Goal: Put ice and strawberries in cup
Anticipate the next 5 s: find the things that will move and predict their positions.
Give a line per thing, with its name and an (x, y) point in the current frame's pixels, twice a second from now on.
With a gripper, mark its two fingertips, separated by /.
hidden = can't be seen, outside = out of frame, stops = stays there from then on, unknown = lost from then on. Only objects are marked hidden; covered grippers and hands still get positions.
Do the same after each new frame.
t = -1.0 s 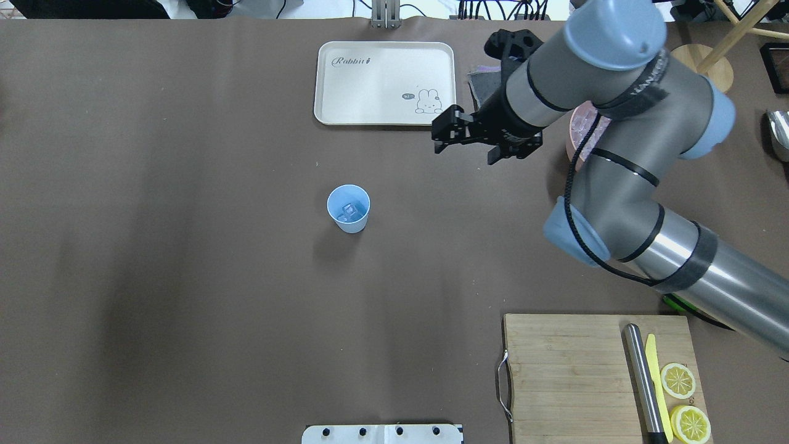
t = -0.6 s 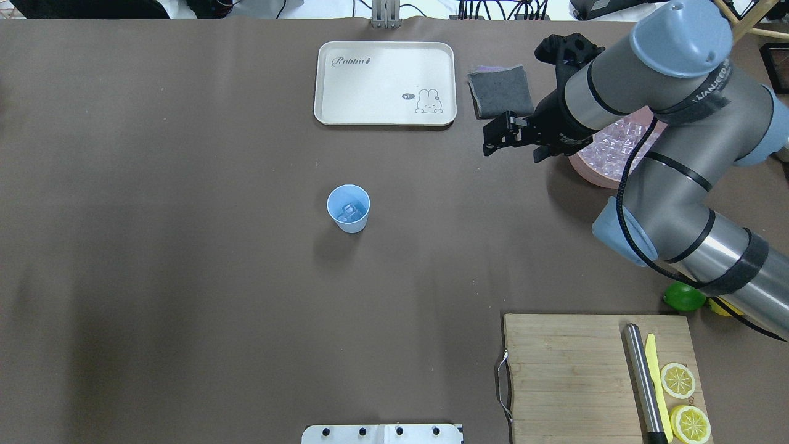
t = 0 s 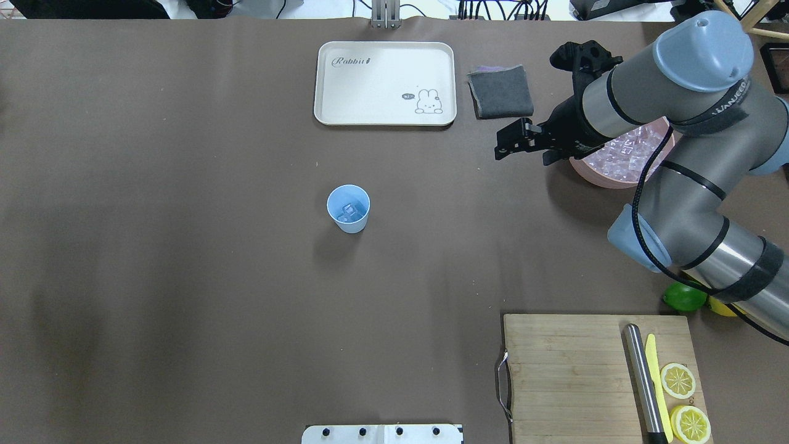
red strawberry: hidden hidden hidden hidden hidden hidden hidden hidden (148, 100) (320, 150) (353, 180)
robot's left gripper: outside outside outside outside outside outside outside outside/(7, 121) (156, 96)/(168, 90) (316, 150)/(332, 144) (351, 178)/(366, 174)
robot's right gripper: (497, 155)/(541, 160) (494, 154)/(538, 159) (494, 154)/(538, 159) (494, 153)/(538, 158) (494, 153)/(538, 158) (495, 154)/(539, 159) (497, 152)/(541, 157) (499, 152)/(543, 157) (508, 145)/(552, 151) (517, 136)/(561, 143) (518, 135)/(562, 142)

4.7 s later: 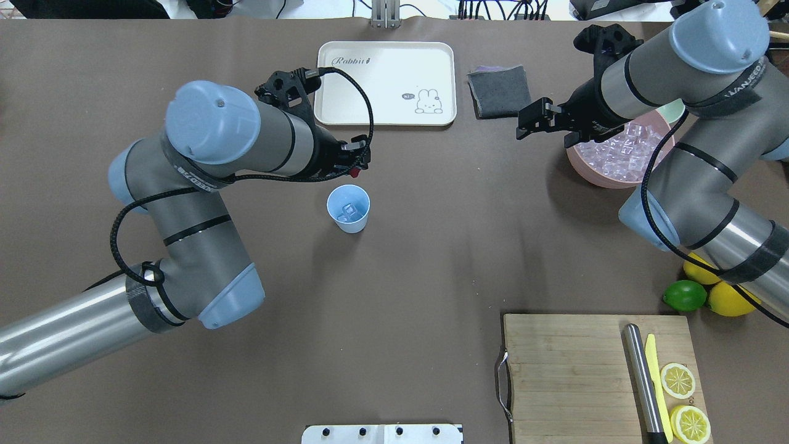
red strawberry: (354, 170) (353, 189) (356, 204) (355, 214) stops
robot's left gripper: (346, 168)/(362, 164) (346, 185)/(361, 181) (338, 196)/(358, 191) (316, 182)/(360, 171) (197, 103)/(244, 110) (39, 88)/(91, 102) outside outside outside outside outside
robot's right gripper: (518, 135)/(562, 143) (518, 135)/(562, 142) (519, 134)/(562, 142) (528, 126)/(572, 134) (603, 119)/(646, 122) (742, 138)/(787, 133) outside outside outside outside outside

